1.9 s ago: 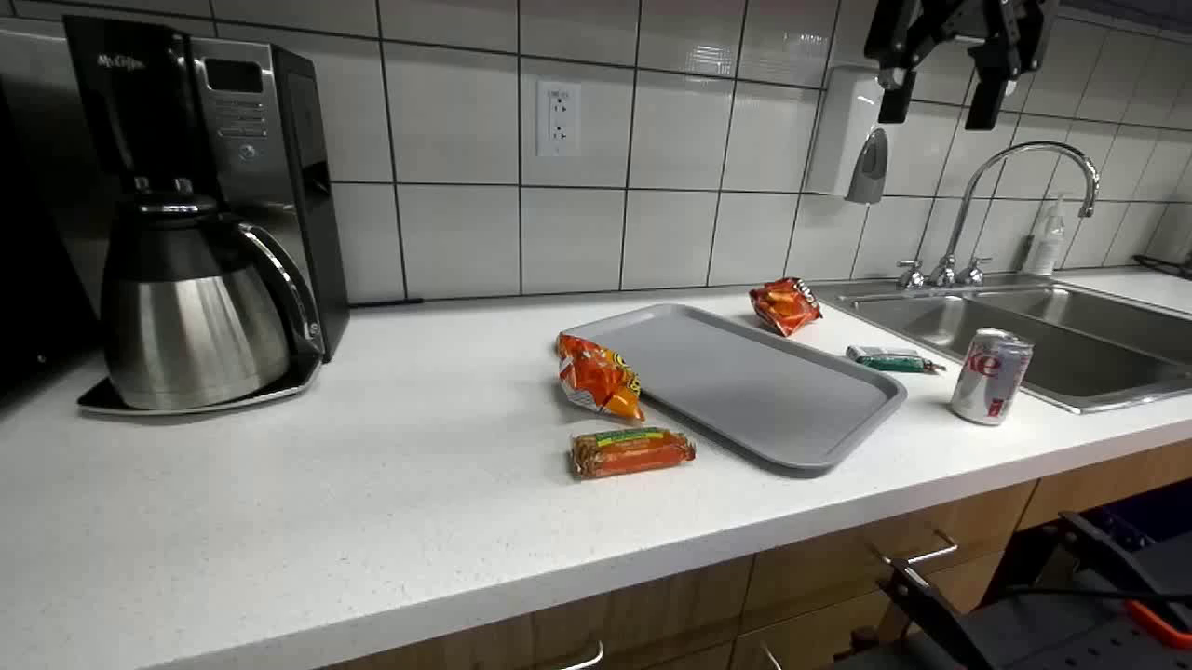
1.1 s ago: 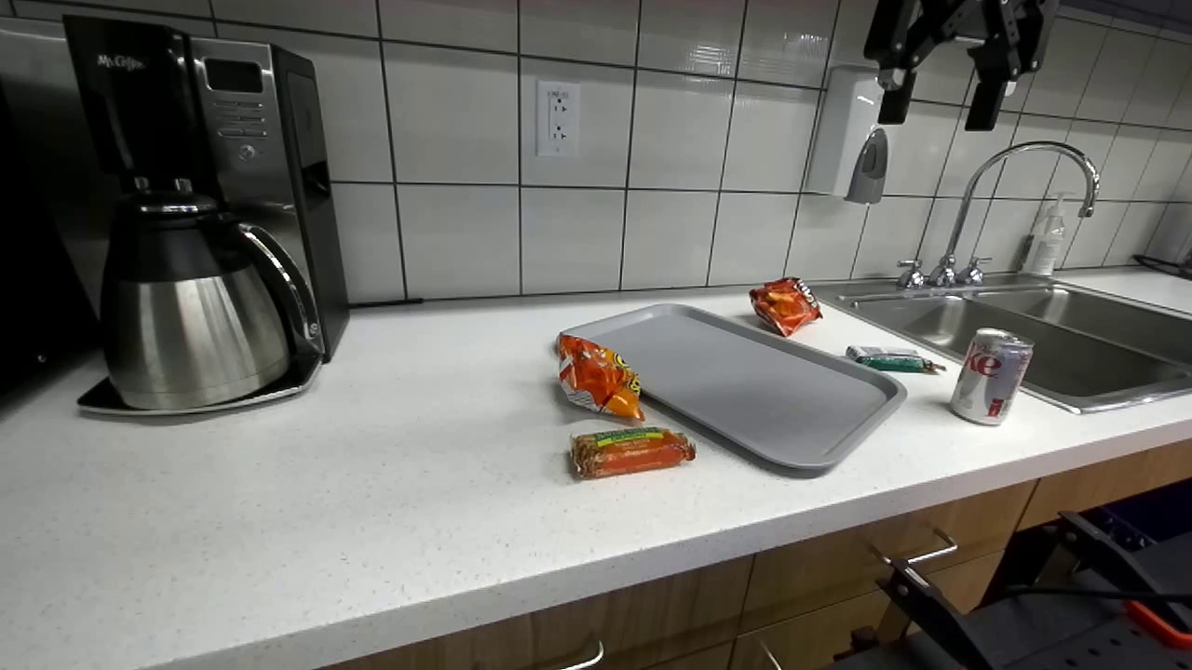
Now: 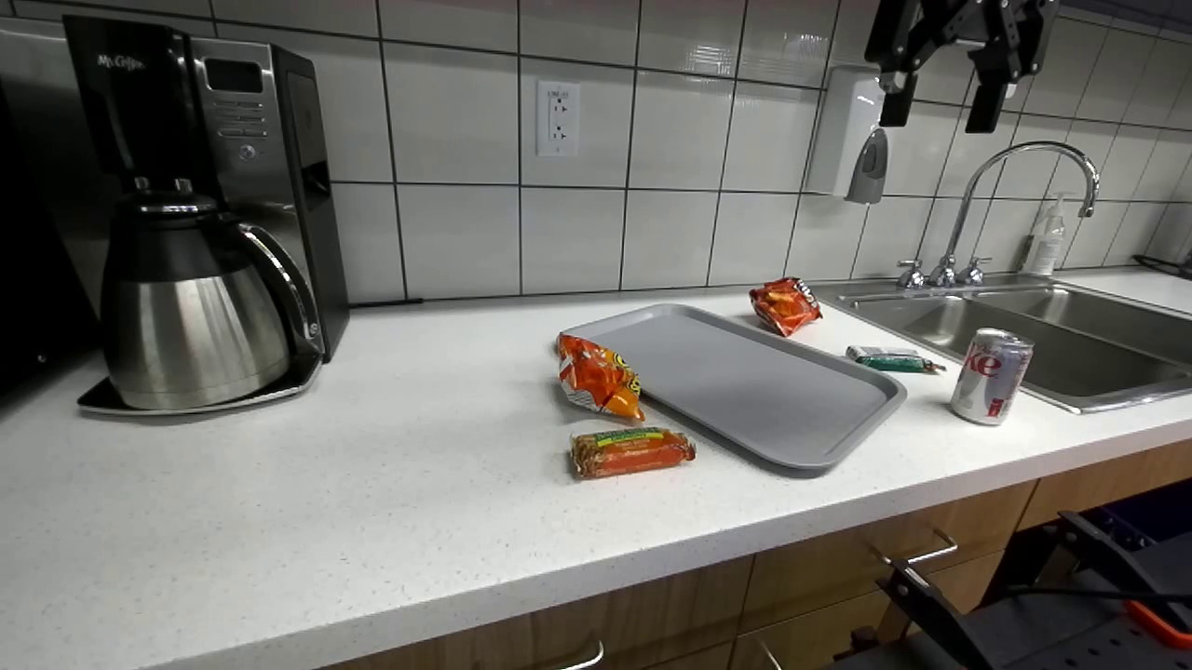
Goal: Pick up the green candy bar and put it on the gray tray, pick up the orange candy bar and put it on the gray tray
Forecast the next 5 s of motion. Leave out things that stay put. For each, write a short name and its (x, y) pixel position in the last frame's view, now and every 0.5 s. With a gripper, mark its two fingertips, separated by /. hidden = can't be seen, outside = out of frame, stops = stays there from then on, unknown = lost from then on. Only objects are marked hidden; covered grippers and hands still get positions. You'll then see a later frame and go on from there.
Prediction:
gripper: (972, 132)/(897, 127) (987, 151)/(917, 146) (992, 182)/(923, 180) (978, 203)/(909, 202) (972, 224)/(901, 225) (975, 244)/(896, 245) (976, 266)/(893, 261) (975, 282)/(896, 272) (965, 299)/(896, 285) (952, 316)/(890, 300) (949, 322)/(890, 307)

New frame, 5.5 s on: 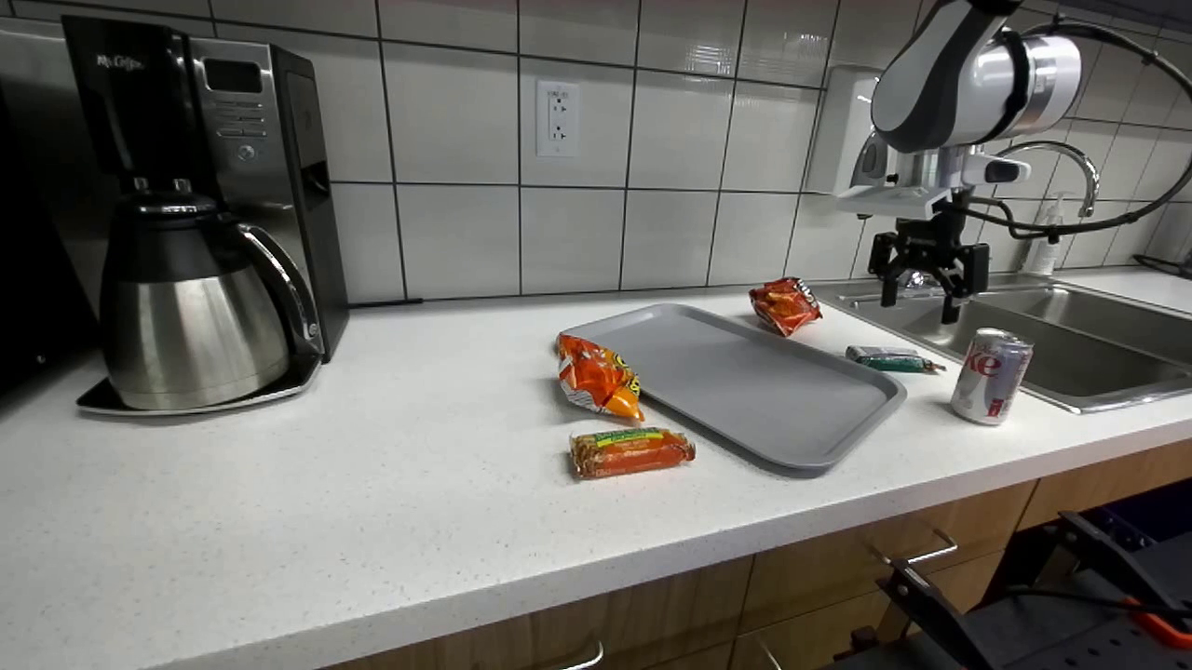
green candy bar: (894, 359) (894, 359) (894, 359) (894, 359) (894, 359) (894, 359) (893, 359) (888, 355) (885, 343) (874, 333) (863, 338)
gripper: (949, 322)/(890, 307) (940, 336)/(884, 320) (923, 348)/(874, 331) (916, 359)/(872, 342) (911, 362)/(871, 342) (910, 368)/(870, 348) (910, 371)/(870, 350) (898, 364)/(879, 354) (898, 351)/(880, 341) (890, 341)/(870, 331) (876, 346)/(854, 336)

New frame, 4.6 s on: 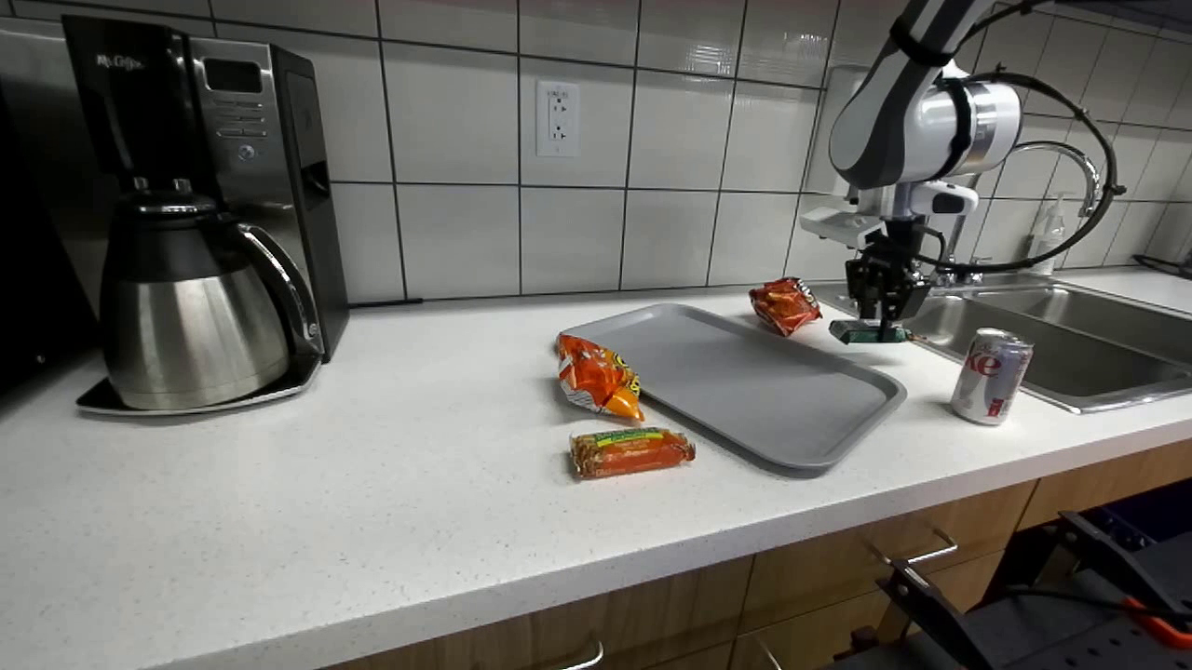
green candy bar: (872, 331) (861, 340) (851, 357) (839, 378) stops
gripper: (887, 341)/(867, 331) (874, 348)/(851, 339) (865, 363)/(839, 354) (853, 384)/(826, 373) (859, 390)/(819, 374) (870, 368)/(810, 345) (872, 343)/(811, 320) (872, 344)/(811, 322) (844, 344)/(783, 321) (821, 349)/(755, 324) (801, 364)/(730, 335)

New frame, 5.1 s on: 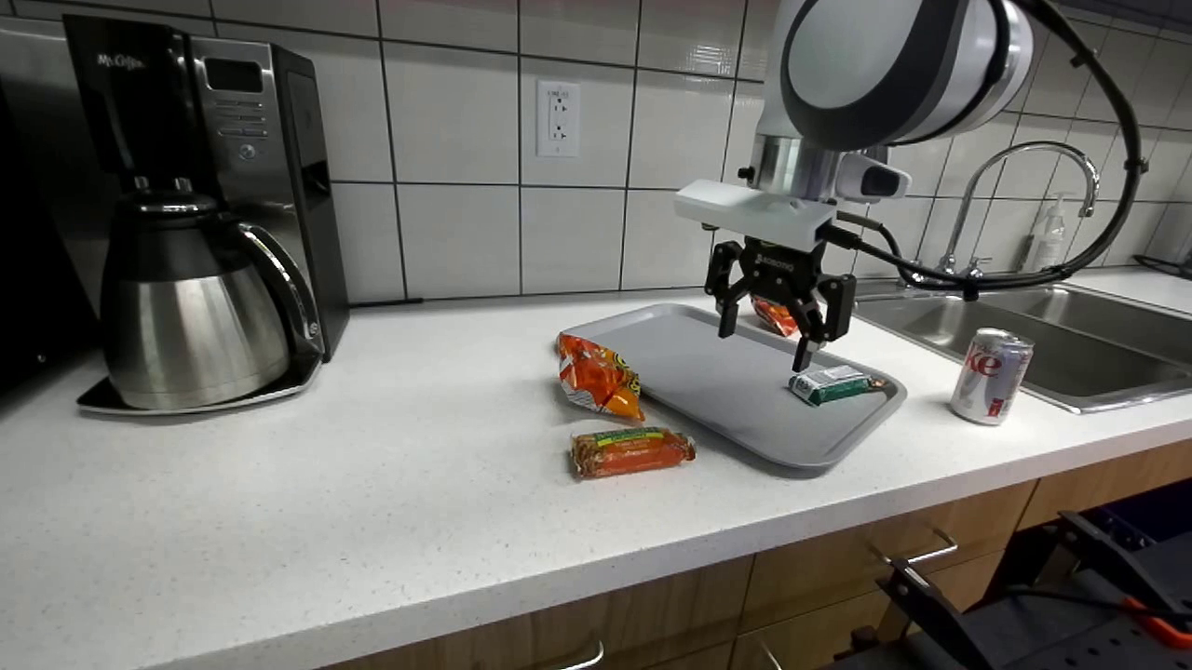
orange candy bar: (631, 452) (631, 452) (631, 452) (631, 452) (631, 452) (631, 452) (631, 452) (626, 450) (627, 427) (632, 396) (661, 367)
gripper: (797, 367)/(726, 338) (767, 386)/(694, 352) (739, 402)/(664, 365) (716, 436)/(641, 394) (691, 467)/(623, 421) (664, 475)/(605, 428) (651, 478)/(598, 431) (628, 471)/(601, 446) (623, 465)/(600, 443) (623, 420)/(598, 399) (662, 383)/(632, 365)

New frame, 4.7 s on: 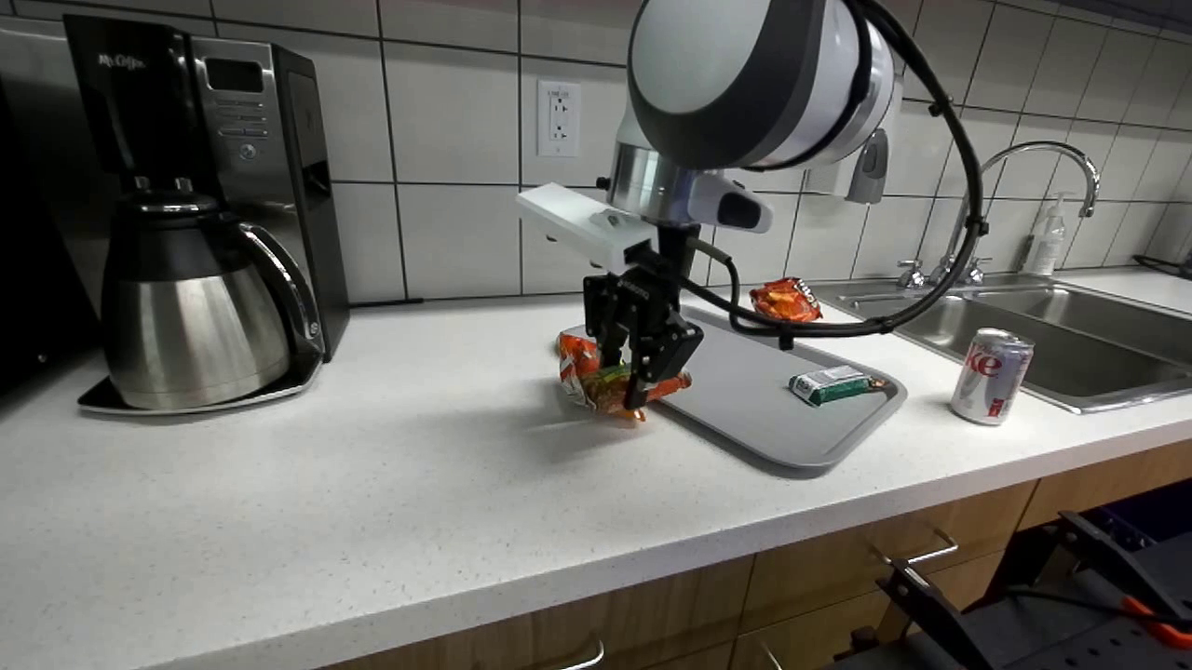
orange candy bar: (633, 385) (675, 358) (717, 344) (743, 347) (765, 355) (779, 380) (786, 403) stops
gripper: (633, 404)/(606, 384) (679, 376)/(648, 359) (731, 361)/(700, 346) (762, 363)/(729, 351) (780, 376)/(744, 367) (795, 396)/(759, 390) (802, 412)/(764, 408) (819, 397)/(742, 388) (820, 363)/(741, 353) (847, 345)/(767, 339) (875, 323)/(794, 320)

